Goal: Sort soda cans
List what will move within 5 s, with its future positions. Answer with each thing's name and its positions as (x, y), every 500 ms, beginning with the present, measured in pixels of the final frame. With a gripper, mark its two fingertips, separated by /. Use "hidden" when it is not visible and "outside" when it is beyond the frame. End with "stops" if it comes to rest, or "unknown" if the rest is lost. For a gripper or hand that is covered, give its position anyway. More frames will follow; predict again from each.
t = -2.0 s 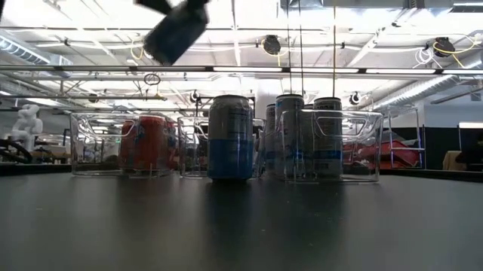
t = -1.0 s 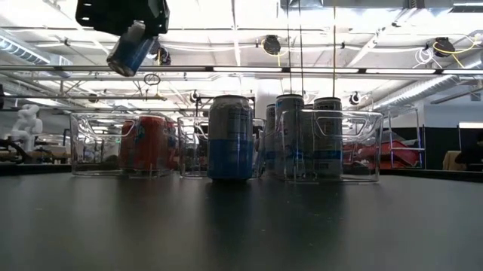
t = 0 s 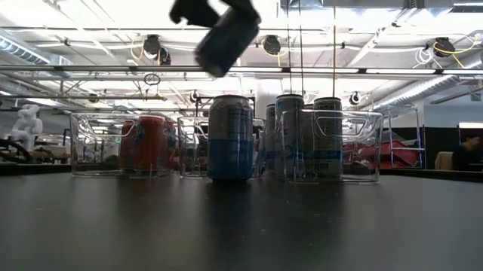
blue and silver soda can: (227, 41) (228, 62) (228, 82) (229, 102) hidden hidden hidden hidden hidden hidden hidden
robot's left gripper: (233, 28)/(256, 15) (250, 38)/(269, 25) (235, 62)/(245, 44) (234, 89)/(239, 73) (237, 119)/(244, 107) (239, 132)/(248, 126) (244, 127)/(253, 121) (242, 130)/(252, 124) (242, 132)/(253, 121) (242, 129)/(254, 117) (242, 126)/(254, 114)

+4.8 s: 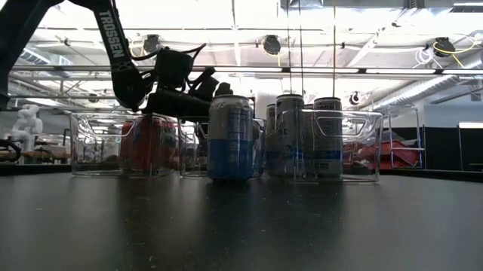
clear plastic bin: (222, 148) (222, 148) (222, 148) (222, 148) (222, 148) (222, 148) (222, 148) (222, 148) (222, 148) (216, 148) (210, 148)
robot's left gripper: (242, 127)/(255, 115) (242, 121)/(254, 108) (238, 114)/(249, 102) (231, 94)/(241, 84) (206, 117)/(214, 108) (207, 141)/(215, 139) (209, 147)/(219, 147) (212, 151)/(222, 152) (211, 158)/(221, 161) (209, 152)/(220, 153) (207, 103)/(219, 93)

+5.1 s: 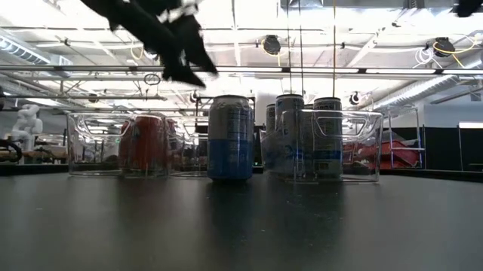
robot's left gripper: (207, 87)/(218, 74) outside (138, 6)/outside (103, 51)/(79, 19) stops
robot's right gripper: (465, 20)/outside (389, 38)/(409, 57) (272, 13)/(291, 44) (210, 10)/(230, 33) (218, 69)/(245, 82) (216, 91)/(245, 100) (217, 95)/(246, 104) (213, 88)/(250, 101) (208, 95)/(251, 107) (209, 108)/(252, 118) (215, 117)/(255, 124)

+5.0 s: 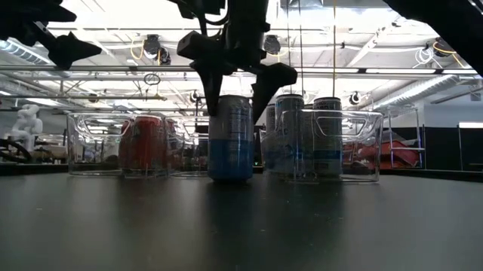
blue and silver soda can: (230, 139) (229, 133) (205, 60) (205, 105) (208, 135) (213, 141) (214, 142) (214, 142) (213, 142) (209, 142) (208, 143)
robot's right gripper: (215, 117)/(255, 124) (217, 105)/(249, 114) (203, 36)/(226, 54) (199, 88)/(219, 98) (203, 117)/(224, 123) (203, 121)/(227, 126) (201, 95)/(225, 105) (235, 95)/(242, 97) (230, 112)/(230, 112) (204, 126)/(204, 126) (208, 131)/(208, 131)

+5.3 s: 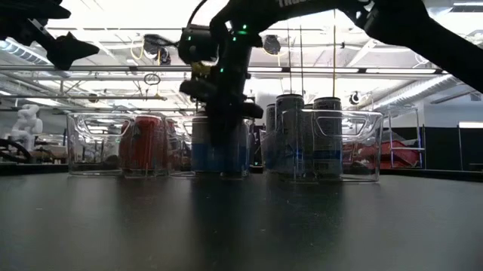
blue and silver soda can: (208, 144) (195, 145) (197, 145) stops
robot's right gripper: (217, 145)/(217, 145) (195, 147)/(195, 147) (195, 144)/(195, 144) (228, 137)/(228, 137) (217, 133)/(217, 133) (227, 145)/(227, 145) (223, 147)/(223, 147) (227, 143)/(227, 143) (200, 133)/(200, 133) (206, 140)/(206, 140) (214, 135)/(214, 135)

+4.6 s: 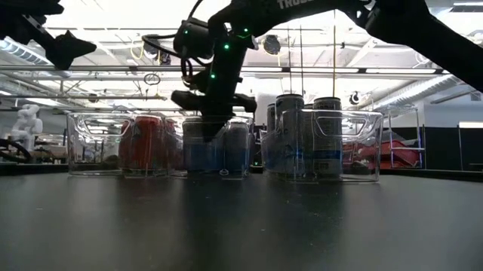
robot's left gripper: (96, 48)/(61, 11) (96, 48)/(61, 10) (109, 53)/(90, 16) (135, 50)/(123, 21) (123, 41)/(146, 14) (58, 40)/(85, 10) (81, 48)/(103, 22) (85, 48)/(107, 20) (93, 41)/(111, 0) (30, 87)/(52, 62) outside
robot's right gripper: (208, 139)/(208, 139) (215, 125)/(215, 125) (210, 63)/(210, 63) (233, 47)/(233, 47) (382, 36)/(382, 36) (449, 55)/(449, 55) (446, 53)/(446, 53) (431, 56)/(431, 56) stops

